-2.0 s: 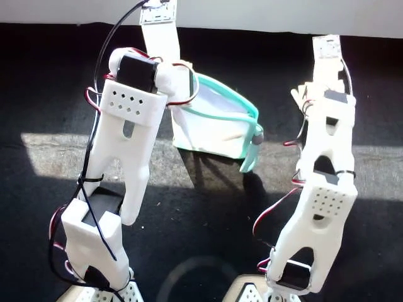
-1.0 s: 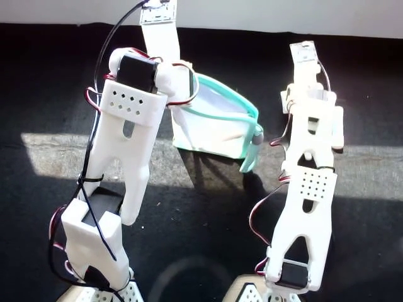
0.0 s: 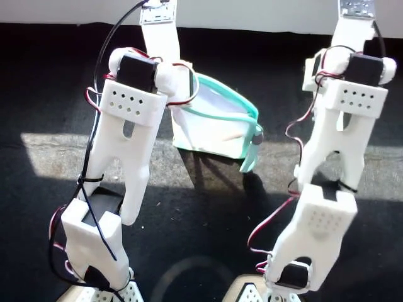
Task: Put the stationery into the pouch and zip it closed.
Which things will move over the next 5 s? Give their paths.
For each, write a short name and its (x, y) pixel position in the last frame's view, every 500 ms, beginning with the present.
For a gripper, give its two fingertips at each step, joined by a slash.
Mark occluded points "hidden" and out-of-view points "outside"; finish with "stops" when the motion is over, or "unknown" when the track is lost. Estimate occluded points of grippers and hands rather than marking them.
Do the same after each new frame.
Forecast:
white pen: hidden (311, 164) (290, 201) hidden (284, 195) (284, 197) (285, 199) (285, 202) (299, 191) (301, 111) (274, 56)
right gripper: (326, 94)/(334, 96) (311, 134)/(321, 135) (286, 178)/(295, 178) (279, 181)/(291, 179) (278, 175)/(293, 172) (276, 177)/(291, 174) (275, 180)/(289, 176) (278, 181)/(286, 178) (296, 160)/(304, 159) (304, 79)/(320, 78) (284, 25)/(308, 28)

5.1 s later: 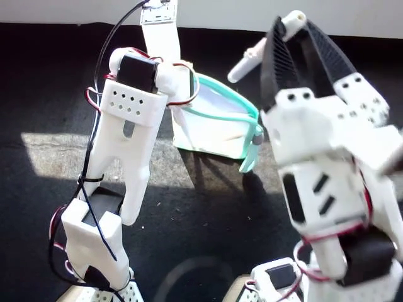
white pen: (267, 47) (225, 70) (221, 100) (219, 123) (219, 127) stops
right gripper: (279, 17)/(305, 20) (221, 39)/(239, 36) (214, 73)/(230, 69) (222, 66)/(246, 59) (336, 57)/(363, 62) (351, 94)/(375, 103) (341, 114)/(363, 121) (335, 114)/(355, 120) (330, 117)/(349, 121) (329, 123)/(348, 123) (330, 123)/(347, 122)

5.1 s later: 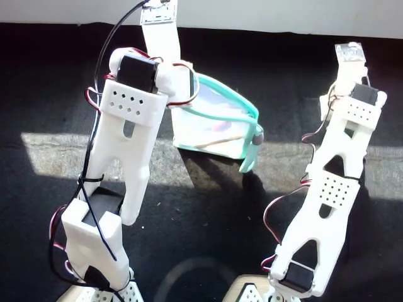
green and white glue stick: hidden hidden hidden hidden hidden (362, 53) (321, 46) (244, 70) (239, 72) (288, 99) (304, 162)
right gripper: (330, 123)/(347, 121) (330, 126)/(346, 120) (331, 127)/(345, 121) (332, 127)/(343, 122) (340, 96)/(355, 94) (349, 57)/(370, 59) (311, 19)/(339, 24) (232, 43)/(258, 45) (227, 47)/(252, 48) (276, 74)/(303, 76) (299, 144)/(315, 146)

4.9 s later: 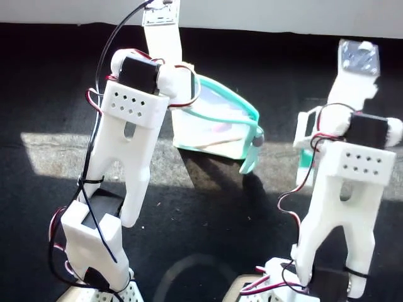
green and white glue stick: (309, 155) (288, 190) (291, 193) (293, 196) (293, 196) (293, 196) (292, 196) (295, 172) (297, 107) (244, 79) (223, 95)
right gripper: (303, 135)/(319, 138) (283, 177)/(296, 179) (283, 179)/(300, 179) (284, 181)/(304, 179) (284, 180)/(302, 179) (284, 180)/(300, 178) (283, 180)/(298, 177) (287, 153)/(303, 152) (289, 79)/(315, 82) (235, 51)/(258, 49) (212, 71)/(234, 67)

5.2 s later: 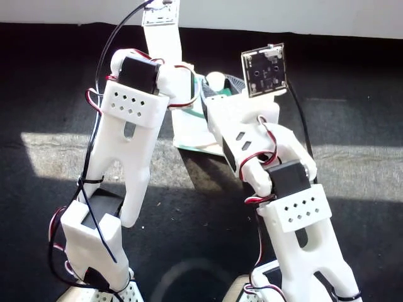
white mesh pouch with teal zipper: (214, 118) (214, 118) (214, 118) (214, 118) (214, 118) (213, 117) (213, 117) (197, 118) (187, 120) stops
left gripper: (173, 93)/(178, 89) (173, 93)/(178, 89) (173, 93)/(178, 89) (173, 93)/(178, 89) (173, 93)/(178, 89) (172, 93)/(177, 89) (171, 92)/(176, 88) (158, 90)/(163, 87) (150, 88)/(156, 87) stops
right gripper: (203, 79)/(225, 75) (212, 81)/(237, 73) (286, 75)/(317, 73) (281, 134)/(305, 130) (259, 146)/(277, 135) (255, 148)/(268, 140) (255, 157)/(266, 150) (255, 161)/(266, 157) (233, 163)/(243, 161) (219, 165)/(228, 165) (219, 167)/(227, 167)

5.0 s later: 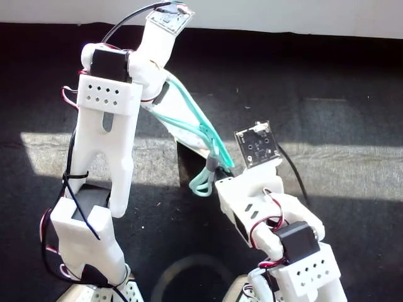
right gripper: (219, 167)/(227, 167) (220, 169)/(229, 168) (221, 169)/(229, 168) (219, 164)/(227, 164) (220, 168)/(229, 167) (221, 171)/(230, 170) (212, 168)/(228, 166) (201, 158)/(229, 155) (211, 153)/(232, 154) (211, 153)/(230, 156) (213, 160)/(227, 157)

